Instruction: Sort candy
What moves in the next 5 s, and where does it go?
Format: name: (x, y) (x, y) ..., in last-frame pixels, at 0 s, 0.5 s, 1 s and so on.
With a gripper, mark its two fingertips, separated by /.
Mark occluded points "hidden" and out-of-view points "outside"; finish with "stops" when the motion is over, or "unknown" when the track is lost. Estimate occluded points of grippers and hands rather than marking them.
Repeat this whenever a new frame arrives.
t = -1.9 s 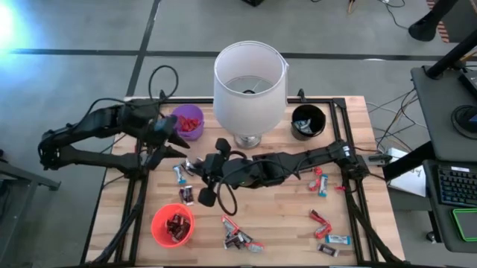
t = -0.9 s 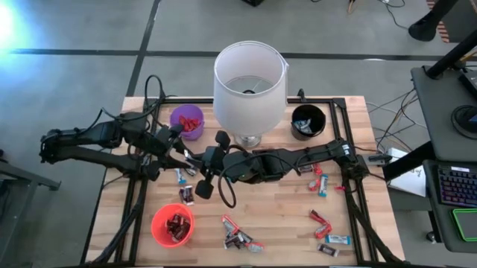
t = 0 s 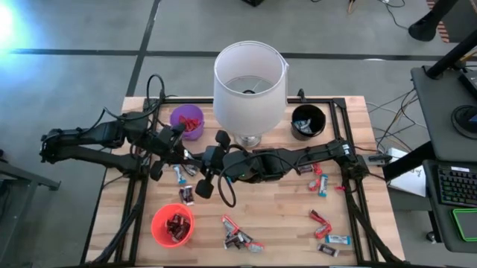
brown wrapped chocolate bar: (186, 156) (185, 160) (178, 170) (167, 185) (168, 191) hidden (174, 220) stops
robot's left gripper: (196, 162)/(196, 163) (196, 163)/(196, 163) (182, 178)/(182, 178) (165, 188)/(165, 188) (166, 193)/(166, 193) (166, 215)/(166, 215) (172, 229)/(172, 229) (171, 224)/(171, 229) (168, 201)/(168, 207) (161, 184)/(160, 190) (157, 180)/(156, 186)
robot's right gripper: (188, 157)/(188, 156) (188, 161)/(190, 156) (194, 169)/(197, 160) (211, 172)/(215, 163) (223, 172)/(227, 164) (231, 171)/(235, 163) (239, 174)/(241, 165) (243, 178)/(245, 170) (253, 183)/(255, 175) (268, 181)/(274, 175) (293, 180)/(300, 177)

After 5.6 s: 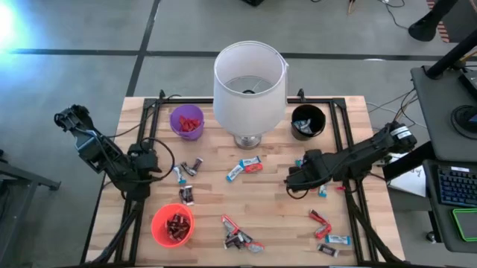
red wrapped candy bar: (315, 184) hidden hidden hidden hidden hidden hidden hidden hidden (209, 167) (207, 169)
robot's left gripper: (162, 173)/(162, 179) (165, 167)/(166, 173) (165, 167)/(166, 173) (165, 167)/(166, 173) (165, 167)/(166, 173) (165, 167)/(166, 173) (165, 167)/(166, 173) (164, 169)/(165, 176) (174, 162)/(175, 174) (183, 155)/(184, 167) (187, 157)/(189, 170)
robot's right gripper: (310, 176)/(318, 175) (310, 182)/(318, 182) (309, 184)/(316, 185) (307, 185)/(315, 185) (309, 186)/(316, 186) (313, 186)/(314, 186) (305, 188)/(305, 188) (268, 181)/(268, 181) (225, 174)/(225, 174) (210, 170)/(210, 170) (205, 172)/(205, 171)

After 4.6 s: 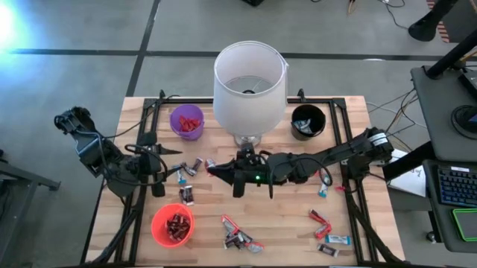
red wrapped candy bar: (209, 167) (206, 170) (206, 170) (206, 170) (206, 170) (205, 170) (203, 168) (196, 159) (184, 142) (172, 124) (174, 119)
robot's left gripper: (182, 153)/(184, 165) (189, 158)/(190, 171) (201, 156)/(203, 169) (206, 159)/(208, 171) (208, 164)/(208, 167) (207, 164)/(207, 164) (206, 164)/(206, 164) (196, 151)/(196, 151) (178, 131)/(178, 131) (165, 115)/(165, 115) (171, 122)/(171, 122)
robot's right gripper: (208, 169)/(208, 169) (205, 171)/(205, 171) (205, 172)/(205, 171) (205, 172)/(205, 172) (205, 172)/(205, 172) (205, 172)/(205, 172) (205, 174)/(205, 171) (209, 175)/(210, 170) (216, 185)/(219, 180) (233, 189)/(237, 184) (243, 189)/(247, 184)

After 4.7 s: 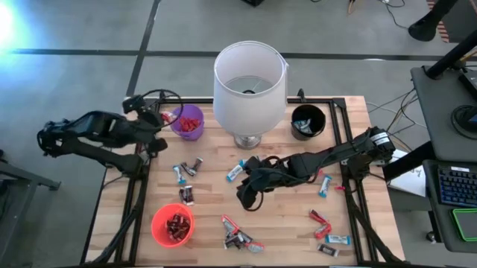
red wrapped candy bar: (168, 118) (178, 120) hidden hidden hidden hidden (189, 123) stops
robot's left gripper: (165, 116)/(165, 116) (174, 121)/(174, 122) (181, 124)/(181, 125) (184, 122)/(186, 125) (184, 118)/(186, 123) (182, 135)/(185, 139) (187, 154)/(191, 159) (189, 160)/(193, 165) (192, 163)/(197, 168) (195, 165)/(198, 169) (200, 167)/(200, 168)
robot's right gripper: (238, 188)/(242, 183) (249, 188)/(253, 183) (261, 186)/(265, 180) (271, 183)/(275, 177) (267, 179)/(271, 173) stops

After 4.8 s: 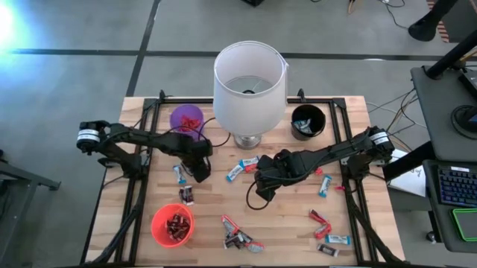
brown wrapped chocolate bar: hidden hidden (203, 167) (203, 168) (204, 169) (204, 169) (201, 170) (191, 184) (181, 201) (171, 219) (174, 224)
robot's left gripper: (200, 167)/(200, 167) (199, 168)/(199, 168) (199, 167)/(199, 167) (201, 171)/(201, 171) (201, 168)/(202, 174) (200, 170)/(200, 173) (199, 176)/(199, 176) (186, 183)/(186, 183) (168, 207)/(168, 207) (164, 223)/(164, 224) (162, 215)/(160, 221)

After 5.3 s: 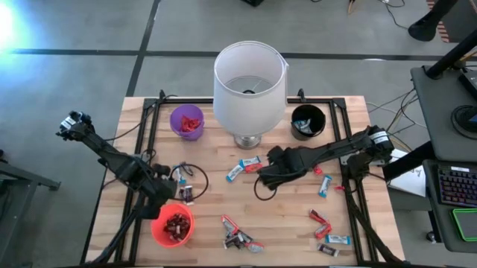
red wrapped candy bar: (319, 217) (319, 217) hidden hidden hidden hidden hidden hidden (304, 213) (282, 200) (261, 188)
robot's left gripper: (166, 197)/(164, 204) (171, 183)/(169, 189) (173, 160)/(173, 167) (170, 154)/(170, 161) (168, 151)/(170, 158) (168, 152)/(171, 158) (169, 152)/(171, 158) (169, 152)/(171, 158) (171, 155)/(174, 162) (176, 152)/(180, 162) (192, 154)/(196, 165)
robot's right gripper: (278, 171)/(286, 164) (297, 181)/(306, 176) (302, 198)/(312, 194) (311, 219)/(318, 211) (321, 224)/(327, 215) (325, 222)/(330, 213) (325, 221)/(326, 218) (325, 219)/(325, 218) (307, 216)/(307, 216) (283, 202)/(283, 202) (259, 188)/(259, 187)

